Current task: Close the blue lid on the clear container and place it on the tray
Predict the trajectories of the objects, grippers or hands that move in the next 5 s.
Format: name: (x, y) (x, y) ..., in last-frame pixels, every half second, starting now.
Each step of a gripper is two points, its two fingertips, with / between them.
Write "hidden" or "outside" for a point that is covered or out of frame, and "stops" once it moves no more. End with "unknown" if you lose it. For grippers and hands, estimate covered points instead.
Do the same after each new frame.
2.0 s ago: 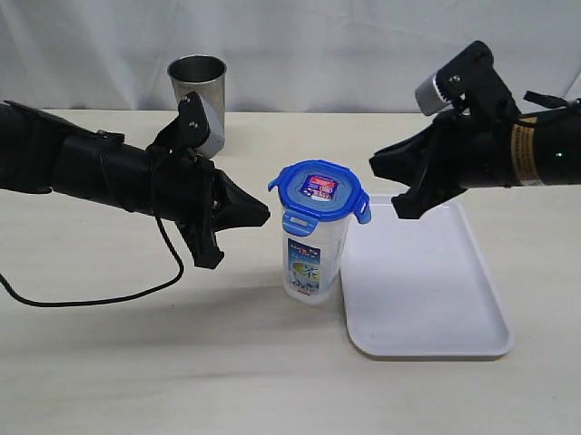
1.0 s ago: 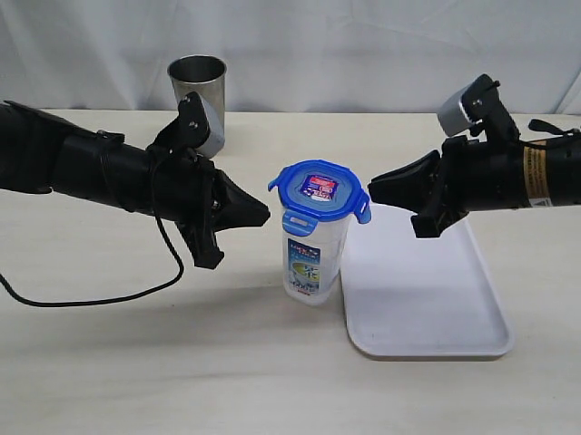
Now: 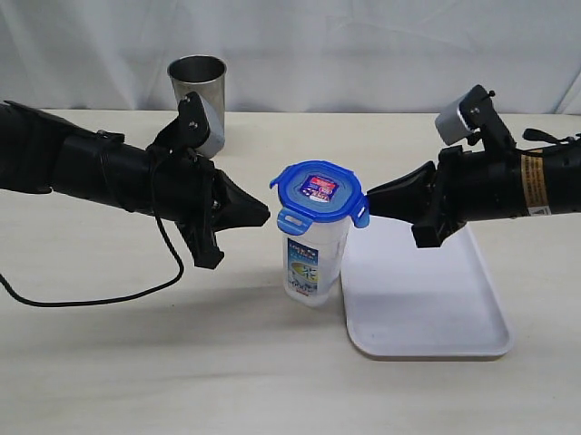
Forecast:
robot's left gripper: (266, 215)/(266, 215) (243, 205)/(243, 205) (99, 154)/(99, 154) (117, 99)/(117, 99) (160, 195)/(166, 205) (236, 227)/(261, 293) (285, 231)/(302, 294) (311, 219)/(329, 284) (318, 208)/(340, 274) (330, 215)/(349, 285) (335, 213)/(353, 285)
robot's right gripper: (364, 203)/(366, 201) (371, 203)/(372, 201) (393, 188)/(395, 187) (393, 188)/(395, 187) (393, 188)/(395, 187) (409, 184)/(411, 183) (427, 189)/(430, 188) stops

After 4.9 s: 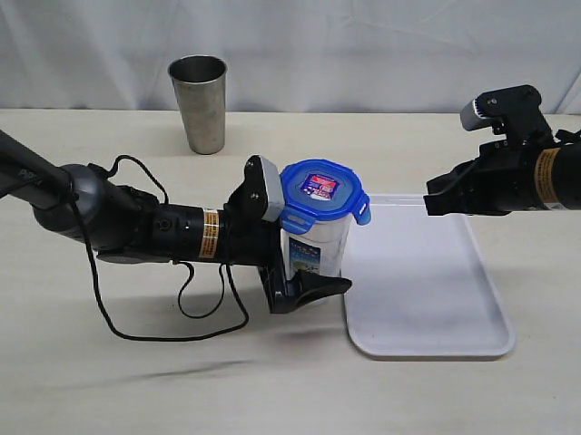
clear container with blue lid: (318, 232) (320, 232) (319, 231) (319, 230) (315, 227) (290, 210) (253, 190) stops
robot's left gripper: (331, 215)/(350, 286) (337, 211)/(356, 283) (320, 210)/(349, 271) (316, 211)/(348, 266) (322, 223)/(343, 265) (298, 209)/(317, 252) (262, 187)/(283, 225) stops
robot's right gripper: (427, 189)/(430, 188) (426, 189)/(428, 188) (426, 189)/(428, 188) (426, 189)/(428, 188) (426, 189)/(428, 188) (394, 181)/(403, 178) (303, 44)/(328, 40) (463, 65)/(497, 58) (303, 105)/(332, 118) (277, 148)/(306, 160) (274, 153)/(297, 163)

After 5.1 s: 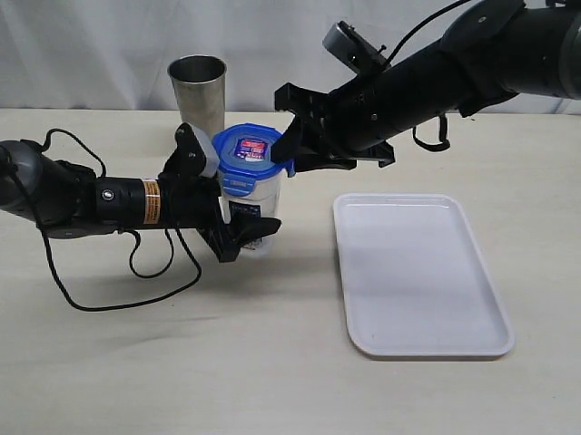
clear container with blue lid: (251, 190) (239, 185) (242, 188) (254, 194) (253, 195) (253, 195) (253, 196) (255, 196) (238, 196) (230, 227) (230, 228)
robot's left gripper: (261, 189)/(281, 228) (252, 186)/(274, 222) (255, 187)/(275, 226) (264, 193)/(282, 234) (264, 193)/(282, 234) (265, 194)/(282, 236) (263, 194)/(282, 234) (262, 193)/(282, 232) (251, 183)/(263, 231) (266, 209)/(256, 270) (266, 209)/(255, 271)
robot's right gripper: (273, 155)/(295, 165) (251, 156)/(270, 170) (255, 161)/(281, 172) (285, 109)/(321, 102) (245, 178)/(258, 145) (237, 188)/(254, 150) (241, 202)/(248, 162) (244, 199)/(245, 163) (255, 191)/(265, 140) (253, 154)/(282, 121) (240, 208)/(264, 186)

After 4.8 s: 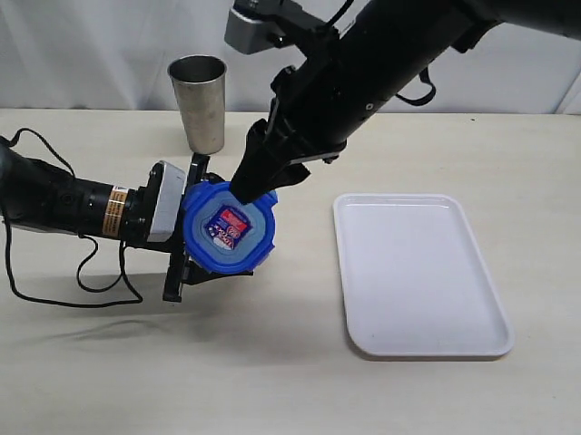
clear container with blue lid: (230, 227) (230, 229) (222, 234) (218, 239) (218, 238) (214, 237) (224, 219) (227, 219) (224, 224) (216, 234) (219, 231)
robot's left gripper: (266, 209)/(255, 271) (265, 210)/(254, 271) (264, 215)/(252, 275) (263, 219)/(249, 280) (261, 219)/(248, 280) (259, 219)/(246, 280) (259, 210)/(252, 270) (261, 207)/(254, 267) (261, 217)/(251, 277) stops
robot's right gripper: (235, 190)/(260, 167) (244, 206)/(268, 184) (234, 216)/(256, 198) (228, 232)/(249, 218) (227, 223)/(243, 217) (224, 221)/(238, 220) (239, 194)/(260, 189) (244, 169)/(272, 156) (244, 185)/(259, 172) (220, 216)/(242, 203) (223, 206)/(238, 205)

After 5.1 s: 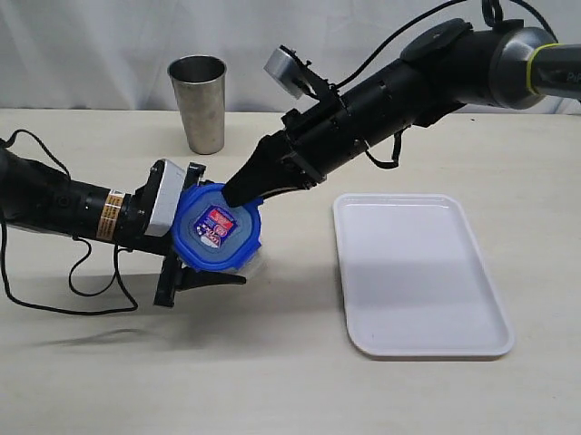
clear container with blue lid: (221, 230) (219, 229) (221, 226) (234, 219) (243, 216) (244, 220) (245, 224) (245, 227) (244, 231) (242, 235) (239, 241)
robot's left gripper: (260, 220)/(249, 280) (260, 219)/(250, 280) (259, 219)/(249, 279) (260, 213)/(252, 272) (260, 209)/(254, 267) (261, 209)/(254, 268) (259, 213)/(251, 272) (259, 213)/(251, 272) (259, 217)/(250, 276) (258, 220)/(248, 278) (258, 223)/(247, 282)
robot's right gripper: (224, 207)/(239, 206) (223, 214)/(239, 217) (222, 208)/(238, 213) (244, 190)/(268, 182) (283, 189)/(309, 174) (283, 157)/(297, 126) (249, 137)/(268, 98) (222, 167)/(223, 128) (243, 210)/(226, 174) (245, 211)/(231, 185) (243, 219)/(231, 194)

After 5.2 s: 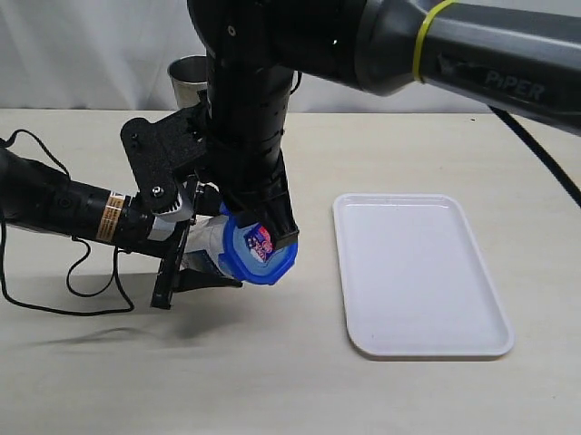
clear container with blue lid: (239, 245) (238, 246) (239, 230) (240, 215) (255, 200) (325, 188) (390, 183) (432, 190) (402, 214) (347, 240) (330, 248)
robot's left gripper: (258, 225)/(246, 284) (257, 227)/(244, 287) (255, 229)/(240, 290) (263, 216)/(253, 277) (265, 188)/(272, 237) (386, 153)/(356, 204) (404, 150)/(369, 197) (447, 169)/(446, 239) (446, 221)/(436, 291) (378, 238)/(356, 299) (356, 245)/(337, 306)
robot's right gripper: (242, 224)/(229, 199) (243, 241)/(230, 217) (252, 243)/(241, 220) (259, 135)/(269, 96) (353, 43)/(357, 41) (579, 10)/outside outside outside (523, 12)/(542, 10) (422, 143)/(460, 146) (355, 217)/(389, 212)

